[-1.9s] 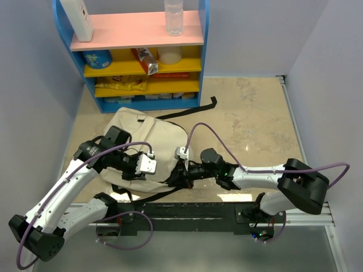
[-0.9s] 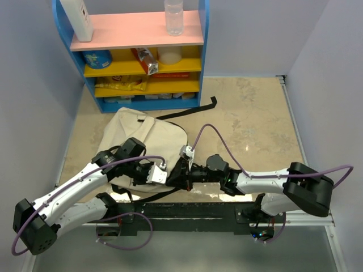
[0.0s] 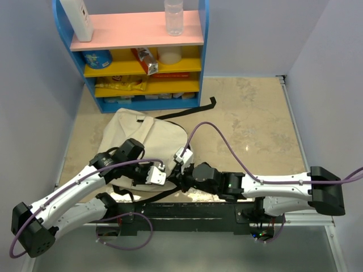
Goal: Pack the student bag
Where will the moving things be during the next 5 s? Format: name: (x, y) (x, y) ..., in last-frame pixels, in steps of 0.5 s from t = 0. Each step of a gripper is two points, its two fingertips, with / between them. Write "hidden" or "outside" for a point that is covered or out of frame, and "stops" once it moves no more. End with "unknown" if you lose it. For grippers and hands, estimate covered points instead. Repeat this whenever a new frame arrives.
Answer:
beige backpack: (146, 151) (147, 151) (147, 151) (147, 152) (147, 152) (147, 153) (147, 154) (151, 156) (159, 163) (163, 168) (161, 167)
robot's left gripper: (156, 182)/(156, 182) (154, 182)/(154, 183) (148, 184)/(148, 185) (172, 152)/(166, 175) (183, 150)/(188, 171) (187, 156)/(189, 162) (183, 165)/(183, 165) (186, 175)/(186, 175) (187, 194)/(187, 194) (178, 210)/(178, 210) (163, 191)/(163, 191)
robot's right gripper: (169, 177)/(169, 177) (182, 164)/(182, 164) (195, 143)/(195, 143) (196, 154)/(196, 154) (196, 154)/(196, 154) (198, 157)/(198, 157) (195, 156)/(195, 156) (200, 150)/(200, 150) (201, 145)/(201, 145) (203, 132)/(204, 131) (194, 161)/(200, 154)

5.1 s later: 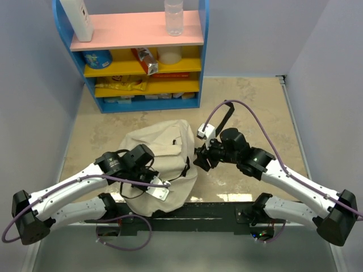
robot's left gripper: (153, 184)/(153, 184) (159, 176)/(158, 179) (167, 186)/(166, 187) (163, 173)/(161, 183) (166, 171)/(163, 186) (173, 179)/(168, 196) (171, 182)/(171, 182) (174, 181)/(174, 181) (174, 180)/(174, 180) (180, 169)/(177, 185) (183, 188)/(181, 195)
robot's right gripper: (194, 162)/(199, 153) (188, 168)/(192, 157) (189, 180)/(191, 168) (188, 182)/(189, 171) (185, 180)/(185, 178) (186, 179)/(186, 179) (186, 179)/(186, 179) (188, 169)/(188, 169) (189, 165)/(189, 165) (187, 178)/(187, 178) (189, 177)/(189, 177)

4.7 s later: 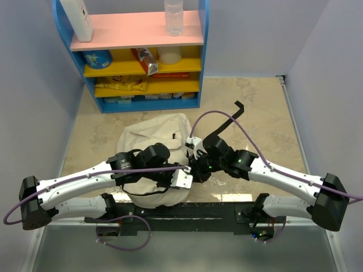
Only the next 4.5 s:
robot's left gripper: (181, 178)/(180, 185) (185, 181)/(182, 193) (183, 172)/(182, 187) (182, 185)/(182, 186) (182, 184)/(182, 184) (181, 184)/(181, 184) (181, 191)/(181, 191) (185, 179)/(178, 200) (179, 120)/(185, 143) (145, 110)/(156, 127)
robot's right gripper: (187, 180)/(187, 180) (189, 177)/(189, 177) (190, 178)/(190, 178) (192, 176)/(192, 176) (195, 166)/(195, 166) (193, 161)/(193, 161) (199, 155)/(199, 155) (197, 142)/(200, 141) (219, 116)/(234, 119) (216, 115)/(233, 118)

